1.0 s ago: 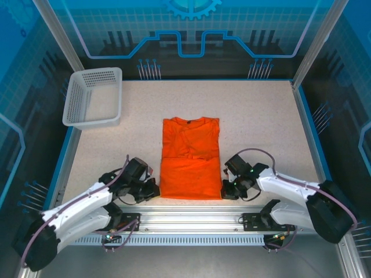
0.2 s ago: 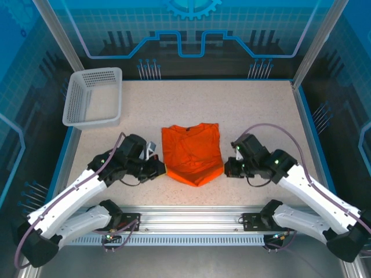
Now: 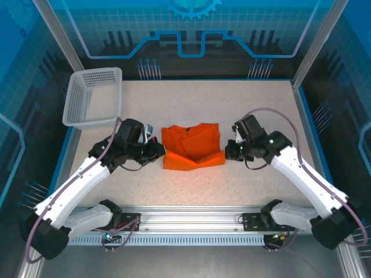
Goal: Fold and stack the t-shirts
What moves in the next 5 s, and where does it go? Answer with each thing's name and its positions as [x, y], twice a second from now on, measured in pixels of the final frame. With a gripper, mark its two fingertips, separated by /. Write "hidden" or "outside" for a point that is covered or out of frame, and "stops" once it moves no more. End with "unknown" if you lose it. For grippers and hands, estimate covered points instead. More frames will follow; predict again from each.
orange t-shirt: [192, 147] [192, 145] [191, 137] [190, 139] [189, 142] [189, 146] [191, 158] stops
robot's left gripper: [166, 153]/[166, 153] [162, 132]/[162, 132] [160, 124]/[161, 124] [152, 121]/[160, 112] [181, 139]/[188, 134] [173, 161]/[180, 156] [162, 168]/[170, 163] [181, 140]/[185, 138] [168, 143]/[171, 141] [167, 140]/[171, 137] [174, 143]/[186, 139]
robot's right gripper: [227, 154]/[227, 154] [219, 126]/[220, 126] [213, 116]/[215, 117] [216, 114]/[224, 119] [203, 137]/[207, 139] [203, 160]/[207, 162] [212, 174]/[218, 176] [209, 139]/[211, 140] [213, 143]/[215, 144] [212, 140]/[217, 142] [208, 146]/[216, 149]

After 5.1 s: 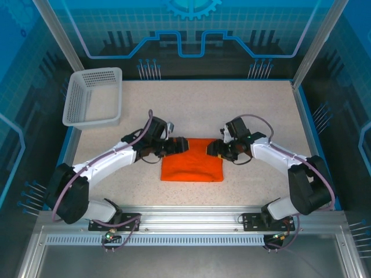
orange t-shirt: [192, 160] [193, 160] [193, 159] [222, 139] [247, 123] [255, 119] [263, 116] [268, 114] stops
robot's left gripper: [173, 151]/[187, 148] [163, 175]/[181, 173] [148, 152]/[169, 152] [138, 155]/[159, 158] [139, 154]/[159, 157] [140, 155]/[160, 156] [140, 155]/[161, 156] [139, 154]/[159, 155] [115, 144]/[137, 142] [97, 135]/[118, 127] [112, 135]/[131, 131]
robot's right gripper: [208, 153]/[218, 156] [217, 165]/[230, 167] [218, 157]/[220, 157] [245, 128]/[245, 128] [274, 114]/[274, 114] [288, 107]/[288, 107] [285, 108]/[294, 112] [287, 102]/[303, 115] [242, 121]/[263, 124] [241, 135]/[261, 133] [243, 133]/[262, 131]

